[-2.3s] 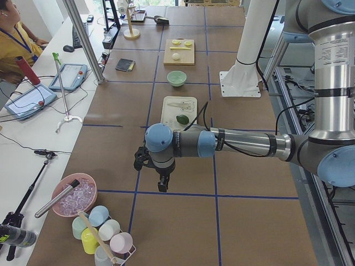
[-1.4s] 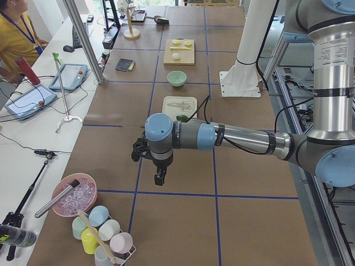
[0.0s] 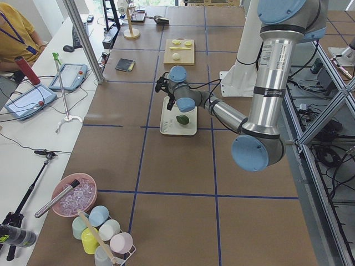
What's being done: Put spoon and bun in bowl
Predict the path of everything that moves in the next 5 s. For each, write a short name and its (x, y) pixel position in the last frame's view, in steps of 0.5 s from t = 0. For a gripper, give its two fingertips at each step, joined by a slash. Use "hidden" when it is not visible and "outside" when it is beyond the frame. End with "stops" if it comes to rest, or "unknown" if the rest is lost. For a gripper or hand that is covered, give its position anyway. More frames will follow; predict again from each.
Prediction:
white spoon: (179, 105) (179, 105) (179, 105) (178, 101) (176, 92) (175, 83) (173, 77) (171, 72) (172, 76) stops
robot's left gripper: (170, 109)/(175, 96) (176, 104)/(180, 94) (176, 107)/(179, 99) (176, 108)/(178, 101) (176, 105)/(177, 103) (173, 89)/(174, 87) (170, 75)/(171, 73) (170, 74)/(170, 72) (165, 80)/(168, 70) (149, 91)/(153, 80) (142, 122)/(150, 112)
robot's right gripper: (188, 8)/(186, 5) (188, 8)/(186, 5) (188, 8)/(187, 5) (188, 8)/(187, 6) (188, 9)/(187, 6) (188, 9)/(187, 6) (188, 9)/(187, 6) (188, 9)/(187, 6) (189, 10)/(187, 8) (183, 18)/(183, 16) (179, 36)/(179, 33)

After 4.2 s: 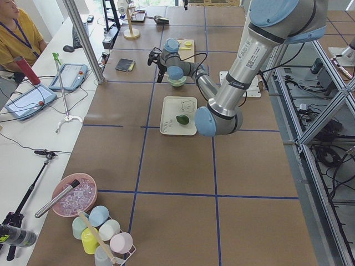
round white bun: hidden hidden hidden (176, 56) (176, 56) (175, 56) (175, 57) (176, 62) (177, 67) (178, 71) (178, 75)
robot's left gripper: (158, 82)/(161, 72) (146, 100)/(152, 90) (140, 135)/(149, 124) (139, 151)/(150, 139) stops
robot's right gripper: (188, 12)/(187, 10) (182, 23)/(181, 21) (178, 43)/(179, 40) (177, 57)/(178, 52) (177, 62)/(178, 57) (176, 62)/(177, 58) (176, 60)/(176, 59) (175, 60)/(175, 59) (176, 69)/(177, 68) (178, 75)/(180, 73) (176, 75)/(179, 73)

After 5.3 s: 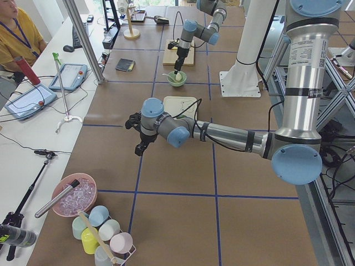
robot's left gripper: (141, 154)/(152, 142) (140, 157)/(152, 145) (134, 163)/(147, 151) (132, 165)/(144, 151) (134, 157)/(146, 142) (142, 168)/(152, 152) (143, 166)/(154, 150) (152, 175)/(160, 158) (157, 181)/(164, 163) (157, 182)/(164, 164) (154, 181)/(162, 163)
robot's right gripper: (176, 75)/(179, 72) (173, 63)/(176, 60) (175, 38)/(177, 34) (179, 19)/(179, 14) (184, 12)/(182, 8) stops

